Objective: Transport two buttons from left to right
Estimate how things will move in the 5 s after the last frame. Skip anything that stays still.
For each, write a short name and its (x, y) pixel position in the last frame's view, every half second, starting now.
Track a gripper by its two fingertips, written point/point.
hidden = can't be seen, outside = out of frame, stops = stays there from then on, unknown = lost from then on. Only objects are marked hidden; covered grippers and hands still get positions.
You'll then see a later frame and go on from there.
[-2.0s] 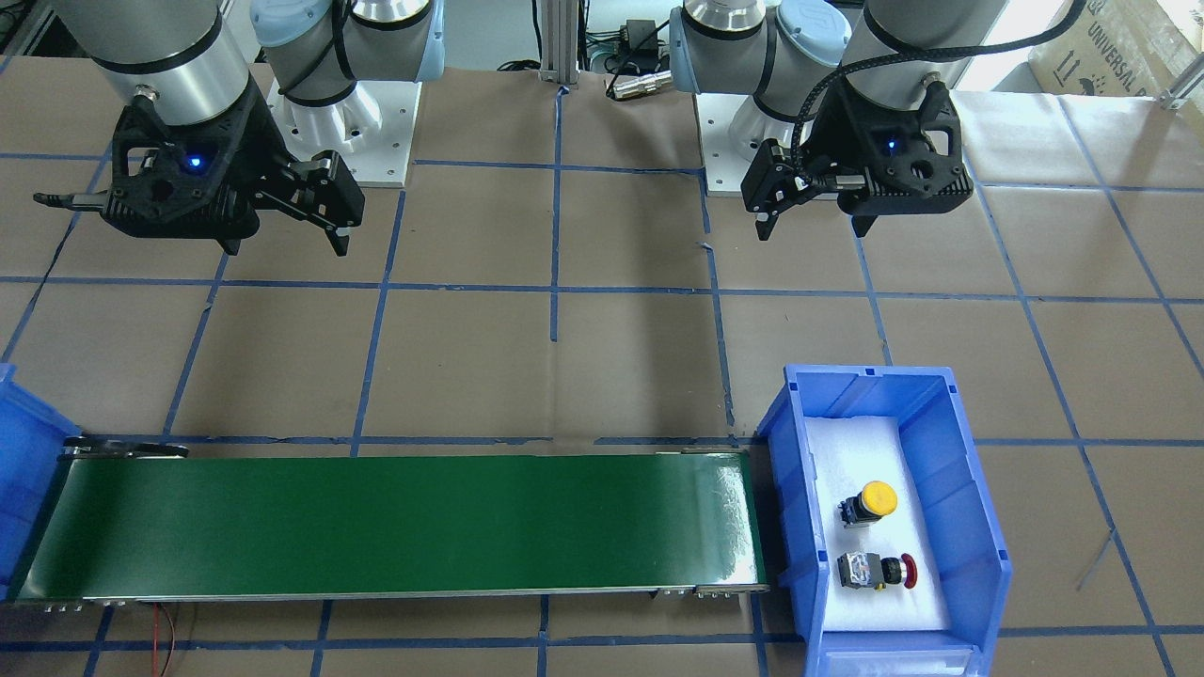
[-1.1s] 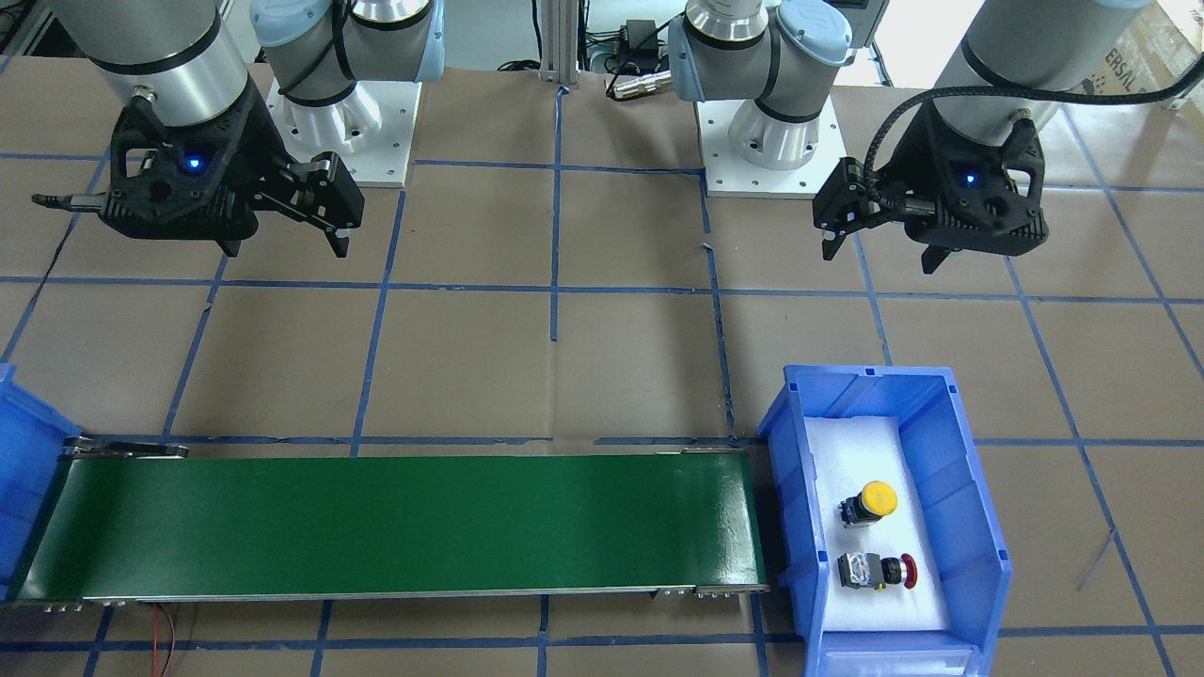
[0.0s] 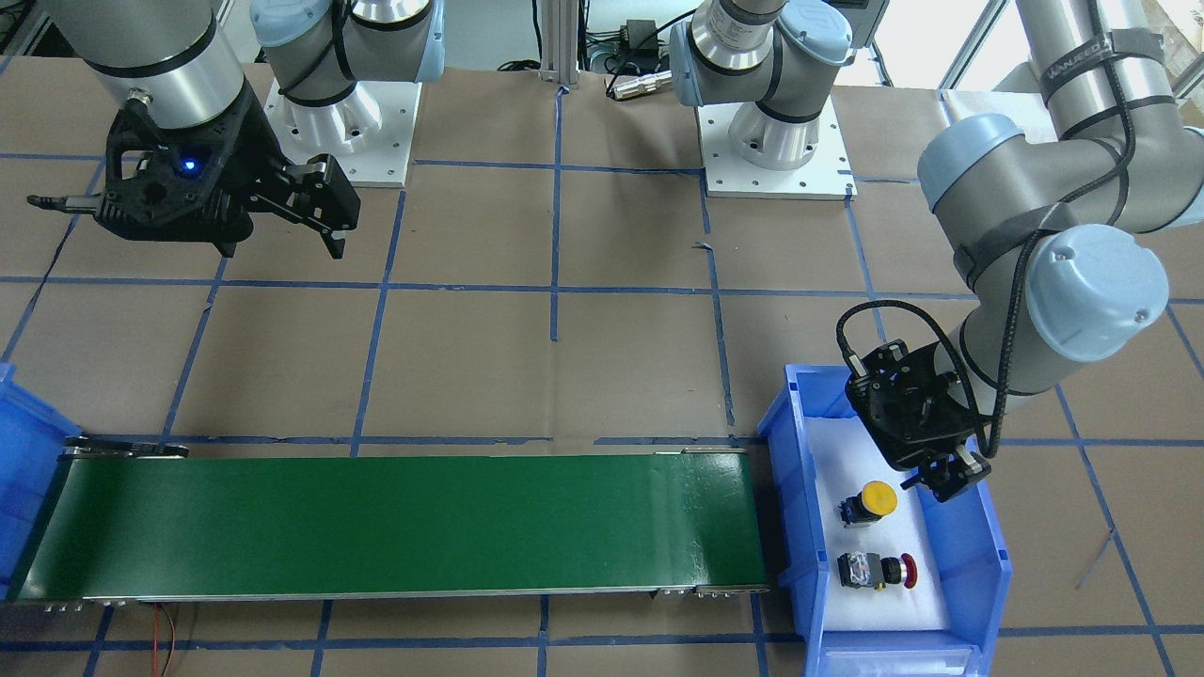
yellow push button: (869, 502) (869, 502) (869, 502) (861, 495) (834, 470) (806, 445) (763, 455) (709, 492) (685, 505) (674, 506) (662, 506)
robot's left gripper: (905, 479)/(860, 408) (894, 518)/(872, 444) (887, 531)/(869, 458) (881, 532)/(867, 474) (891, 523)/(882, 488) (864, 465)/(852, 428) (741, 483)/(737, 448) (696, 518)/(695, 483) (696, 522)/(694, 486) (772, 515)/(758, 437) (933, 538)/(905, 460)
robot's right gripper: (338, 254)/(239, 252) (337, 254)/(238, 253) (338, 253)/(239, 252) (340, 253)/(241, 252) (339, 254)/(240, 253) (337, 256)/(238, 255) (326, 260)/(226, 257) (301, 263)/(203, 257) stops

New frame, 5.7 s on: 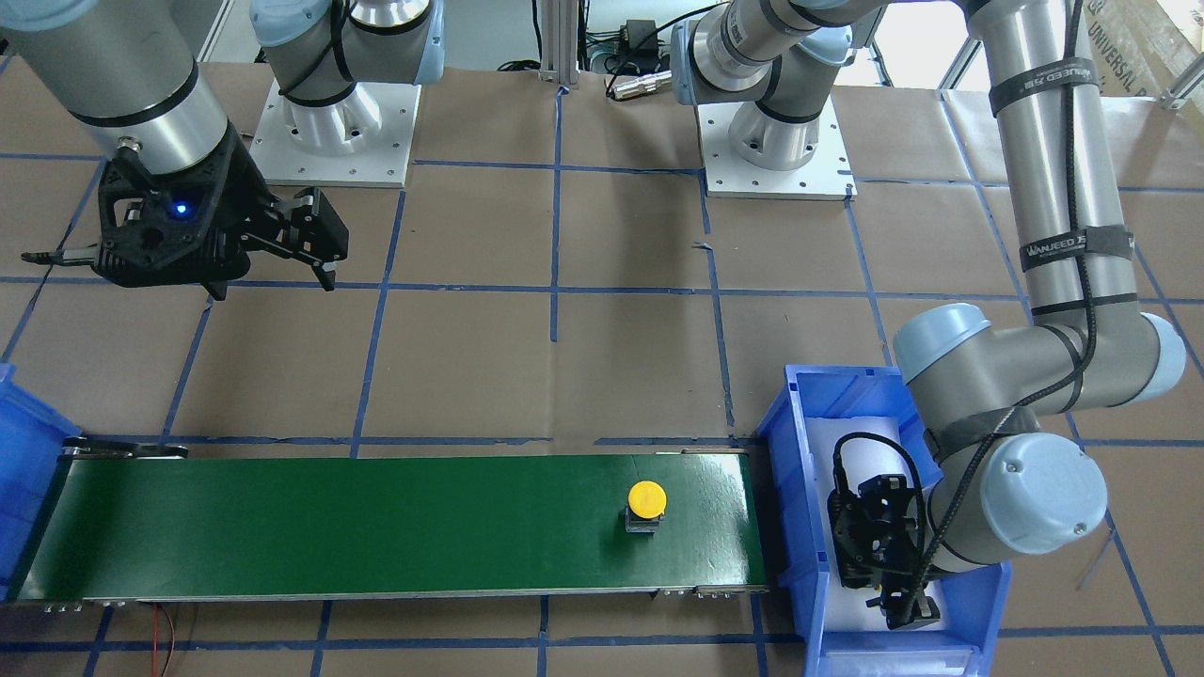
yellow push button: (645, 506) (633, 507) (622, 508) (610, 508) (598, 508) (585, 508) (572, 508) (561, 508) (549, 508) (536, 509) (524, 510)
red push button: hidden hidden hidden hidden hidden hidden (760, 510) hidden hidden hidden (707, 517)
robot's left gripper: (875, 599)/(859, 523) (867, 598)/(852, 525) (863, 586)/(856, 549) (889, 530)/(879, 493) (815, 470)/(806, 434) (770, 492)/(762, 456) (728, 527)/(723, 492) (711, 534)/(707, 500) (707, 534)/(703, 500) (704, 534)/(699, 499) (724, 519)/(710, 439)
robot's right gripper: (330, 286)/(231, 295) (353, 277)/(256, 299) (360, 294)/(269, 331) (372, 341)/(296, 399) (386, 378)/(330, 450) (384, 393)/(332, 466) (383, 398)/(334, 472) (381, 398)/(331, 472) (383, 395)/(333, 469) (395, 392)/(350, 467) (408, 398)/(374, 475)

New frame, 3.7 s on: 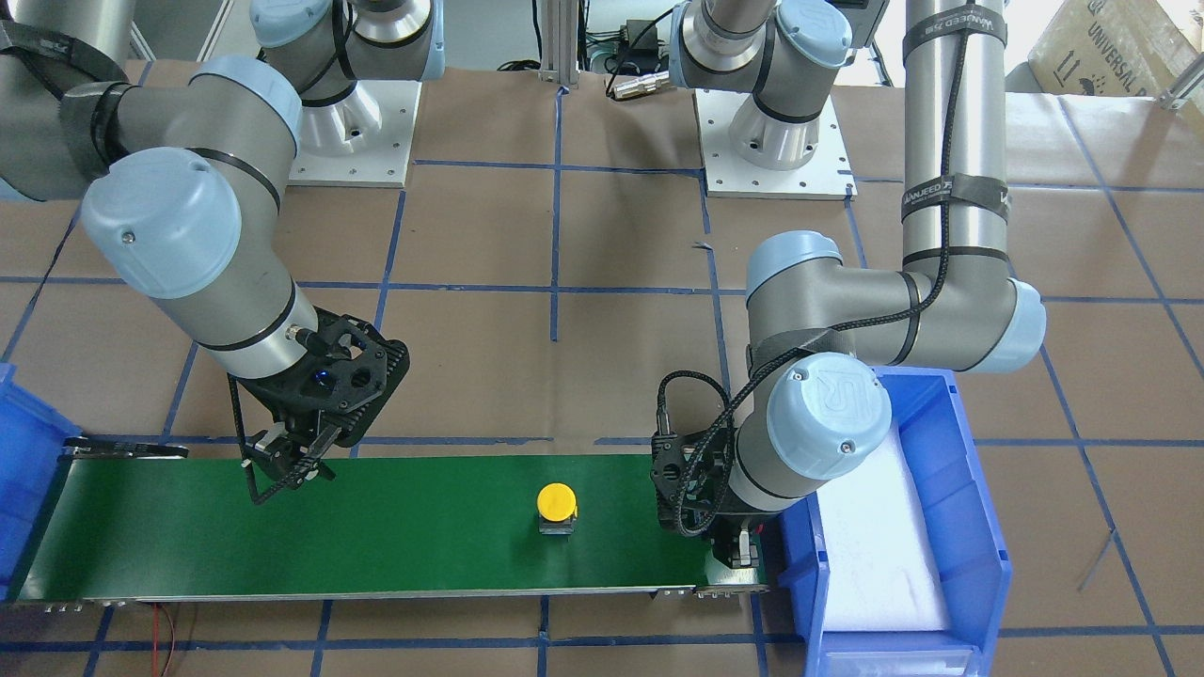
yellow push button: (557, 508) (544, 508) (532, 509) (520, 510) (509, 510) (497, 510) (485, 510) (473, 510) (461, 510) (447, 510) (436, 510)
red push button: hidden hidden hidden (704, 517) (694, 517) (682, 517) (670, 517) (660, 517) (648, 517) (637, 519) (625, 519)
robot's left gripper: (709, 534)/(704, 500) (706, 533)/(701, 500) (706, 541)/(700, 491) (741, 465)/(719, 384) (807, 291)/(736, 238) (855, 247)/(765, 230) (860, 246)/(771, 234) stops
robot's right gripper: (382, 396)/(332, 470) (385, 394)/(334, 469) (402, 390)/(362, 466) (410, 402)/(377, 479) (419, 421)/(388, 498) (457, 449)/(434, 525) (474, 464)/(454, 539) (439, 456)/(412, 533) (349, 364)/(298, 442) (329, 295)/(240, 348) (337, 301)/(239, 327)

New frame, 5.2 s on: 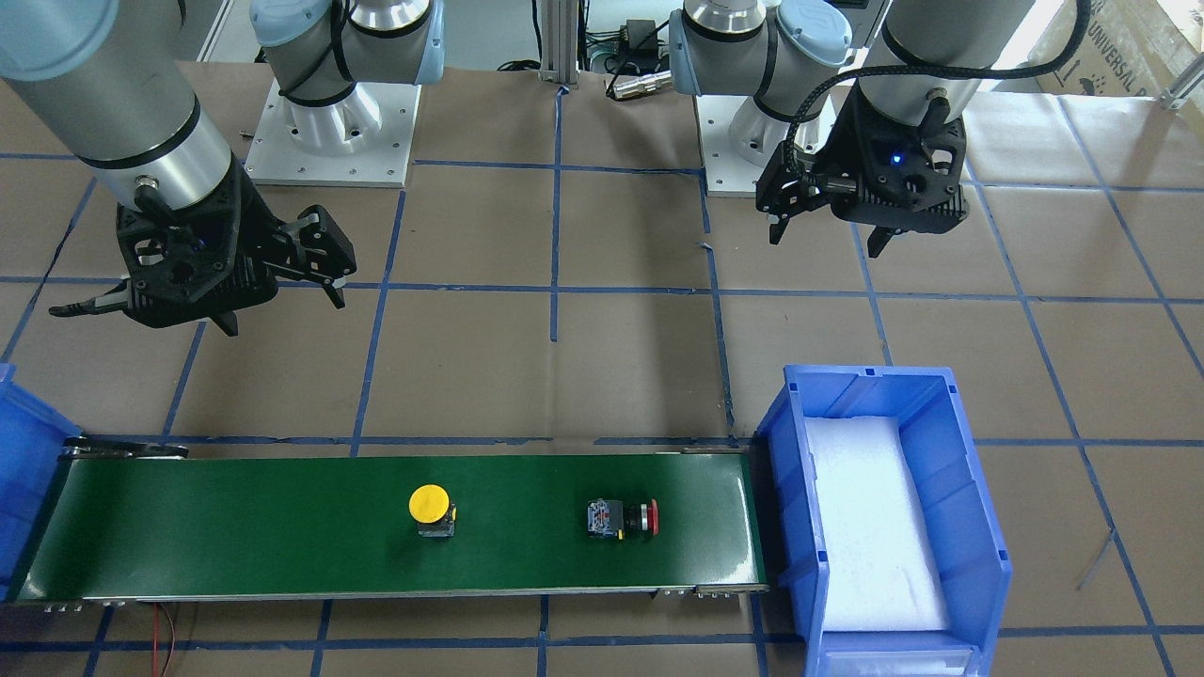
yellow push button: (433, 510) (420, 511) (407, 512) (395, 512) (383, 512) (371, 512) (358, 512) (345, 512) (333, 512) (320, 512) (308, 512)
red push button: (621, 519) (610, 519) (599, 519) (587, 519) (575, 519) (563, 519) (552, 520) (541, 521) (529, 521) (518, 521) (506, 521)
robot's right gripper: (339, 303)/(242, 328) (340, 305)/(245, 333) (336, 312)/(243, 350) (321, 320)/(231, 369) (311, 324)/(222, 375) (306, 328)/(218, 380) (308, 336)/(221, 388) (305, 340)/(217, 391) (303, 354)/(217, 409) (287, 366)/(212, 436) (261, 394)/(203, 471)

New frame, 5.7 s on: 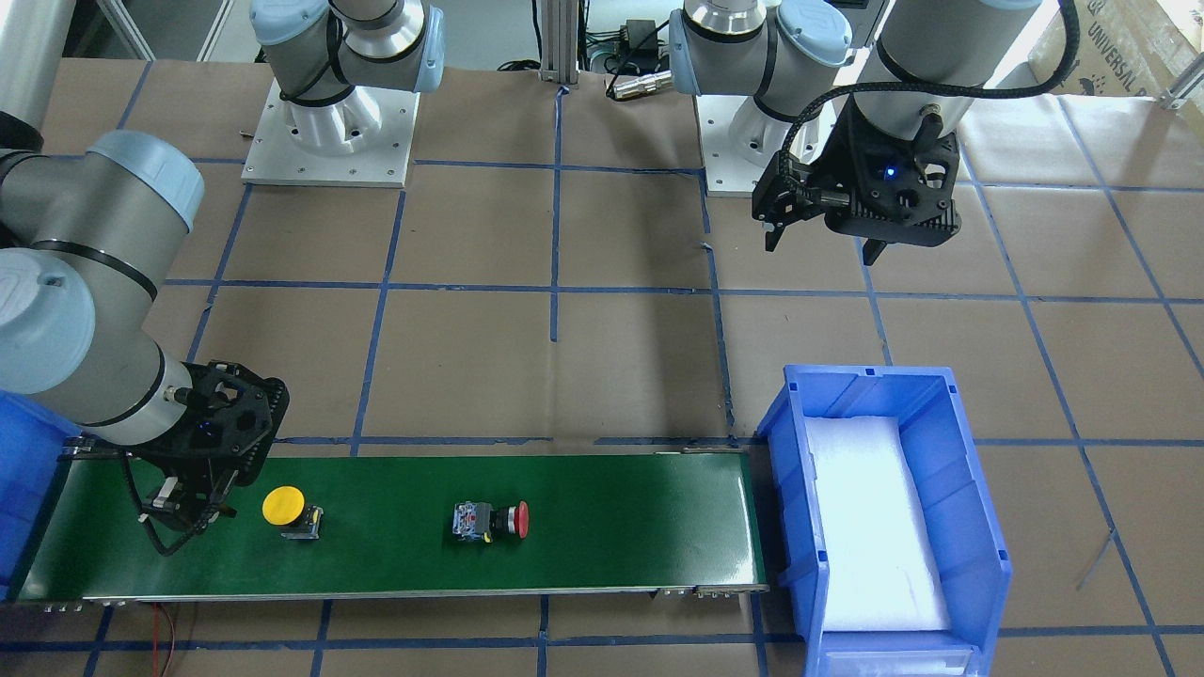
yellow push button: (290, 512) (278, 513) (266, 513) (252, 513) (150, 496) hidden hidden hidden hidden hidden hidden
red push button: (489, 521) (477, 522) (465, 523) (453, 523) (440, 523) (428, 523) (416, 523) (404, 523) (392, 523) (379, 523) (367, 523)
robot's right gripper: (266, 430)/(231, 510) (271, 474)/(237, 555) (281, 478)/(250, 553) (269, 499)/(255, 533) (112, 471)/(89, 502) outside outside outside outside (67, 428)/(11, 521) (256, 433)/(243, 523)

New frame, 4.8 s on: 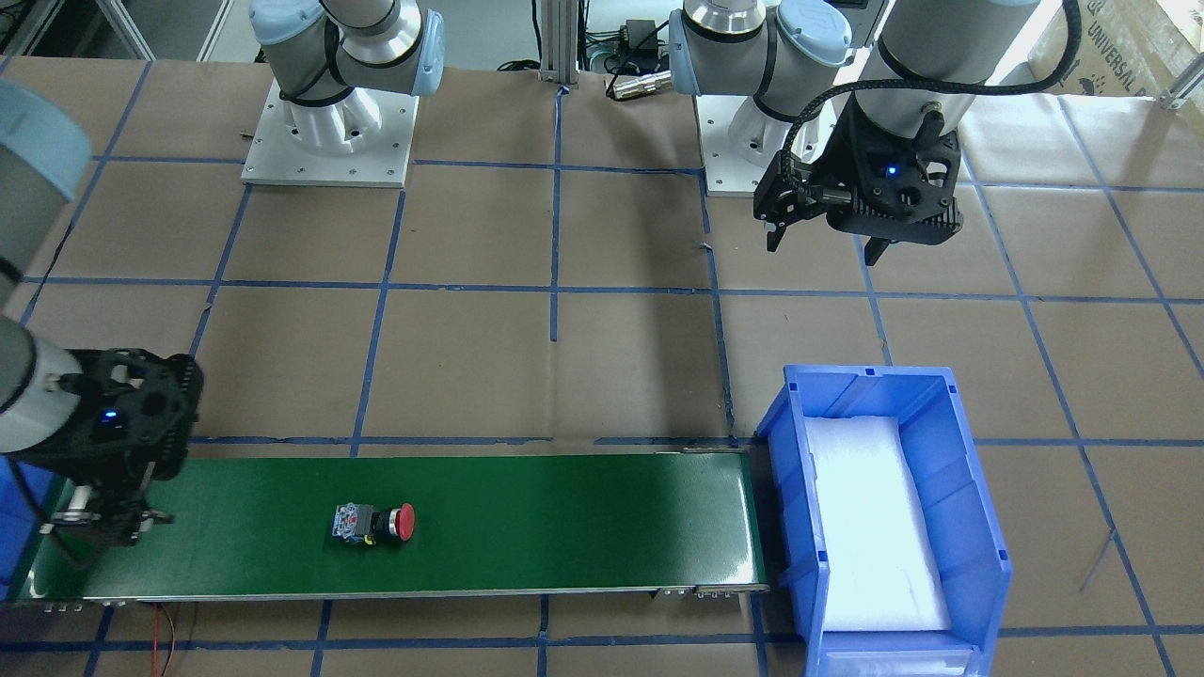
red push button: (373, 523) (361, 524) (350, 525) (338, 524) (326, 523) (191, 521) (49, 519) hidden hidden hidden hidden
robot's right gripper: (184, 424)/(156, 517) (303, 449)/(298, 532) (320, 459)/(317, 538) (319, 468)/(302, 546) (319, 475)/(302, 543) (266, 506)/(253, 542) (48, 493)/(17, 531) outside outside outside outside

